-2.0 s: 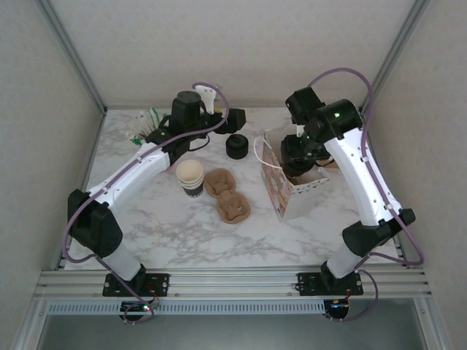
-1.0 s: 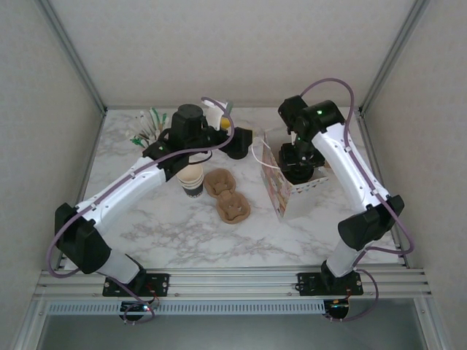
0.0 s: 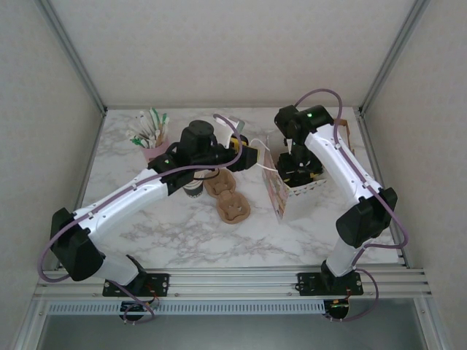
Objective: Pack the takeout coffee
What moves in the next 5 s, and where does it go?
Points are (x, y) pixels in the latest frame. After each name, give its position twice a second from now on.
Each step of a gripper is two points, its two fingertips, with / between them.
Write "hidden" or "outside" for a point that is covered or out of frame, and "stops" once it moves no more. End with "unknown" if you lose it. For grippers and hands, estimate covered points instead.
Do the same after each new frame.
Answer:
robot's left gripper: (246, 145)/(258, 151) (243, 143)/(256, 149) (242, 143)/(256, 149) (240, 141)/(258, 148) stops

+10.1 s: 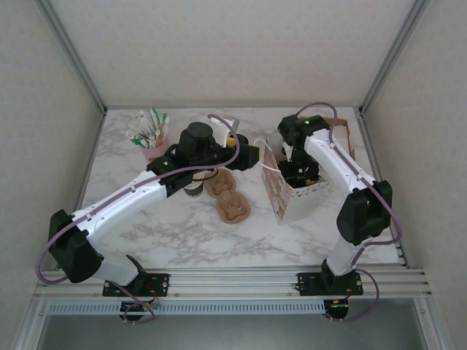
robot's right gripper: (286, 187)/(305, 184) (287, 192)/(306, 189) (287, 192)/(306, 189) (287, 192)/(306, 189) (286, 192)/(306, 189) (286, 191)/(305, 188) (285, 192)/(308, 189) (286, 190)/(310, 186) (286, 186)/(311, 183) (286, 183)/(312, 180) (287, 177)/(313, 176)

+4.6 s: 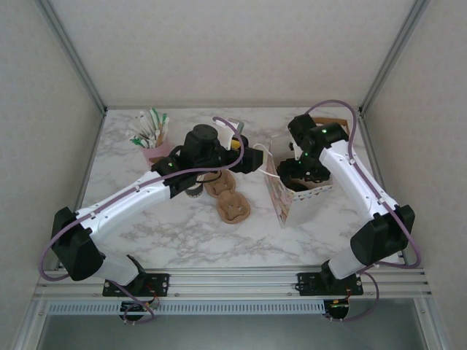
robot's left gripper: (240, 144)/(262, 152) (240, 144)/(262, 152) (240, 141)/(262, 149) (234, 135)/(257, 143) (225, 133)/(247, 142) (211, 140)/(233, 147) (203, 152)/(224, 157) (201, 169)/(221, 173) (209, 167)/(230, 170) (207, 158)/(230, 161) (200, 157)/(225, 159)
robot's right gripper: (286, 182)/(312, 180) (288, 177)/(314, 175) (290, 173)/(316, 172) (294, 165)/(319, 164) (298, 161)/(324, 160) (303, 168)/(328, 168) (300, 180)/(326, 180) (300, 194)/(324, 194) (297, 185)/(320, 190) (297, 166)/(322, 172) (304, 163)/(332, 170)

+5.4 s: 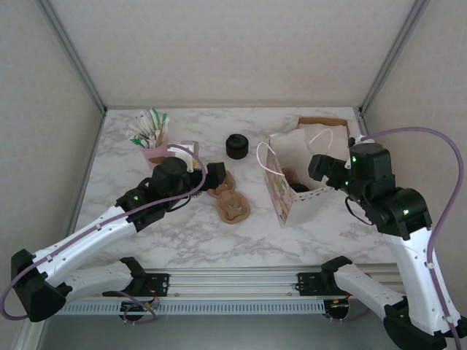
robot's left gripper: (196, 162)/(221, 163) (201, 164)/(221, 165) (205, 166)/(222, 167) (205, 164)/(221, 165) (192, 156)/(207, 155) (155, 137)/(169, 132) (137, 117)/(145, 114) (138, 127)/(144, 125) (144, 133)/(149, 132) (142, 136)/(149, 134) (139, 140)/(146, 137)
robot's right gripper: (317, 161)/(348, 170) (335, 159)/(365, 175) (343, 163)/(370, 182) (341, 167)/(365, 187) (341, 170)/(365, 188) (343, 174)/(360, 190) (339, 165)/(355, 181) (336, 163)/(352, 178) stops

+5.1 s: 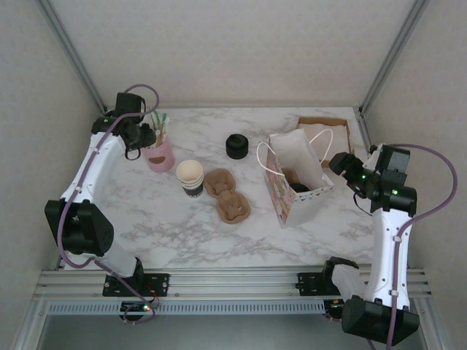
white wrapped straw: hidden hidden hidden hidden (142, 134) (177, 106) (218, 100) (269, 129) (286, 146) (291, 156) (291, 172)
robot's left gripper: (140, 141)/(146, 139) (142, 141)/(146, 140) (143, 140)/(144, 140) (141, 135)/(141, 134) (126, 116)/(127, 115) (125, 89)/(125, 89) (207, 98)/(207, 98) (263, 123)/(264, 123) (283, 130)/(283, 130) (283, 136)/(289, 138) (280, 127)/(300, 133)
robot's right gripper: (334, 162)/(350, 177) (334, 162)/(350, 177) (334, 162)/(349, 177) (334, 162)/(349, 177) (334, 162)/(350, 178) (334, 163)/(351, 178) (335, 165)/(352, 180) (338, 169)/(355, 185) (338, 169)/(356, 186) (336, 171)/(353, 188) (336, 171)/(352, 188)

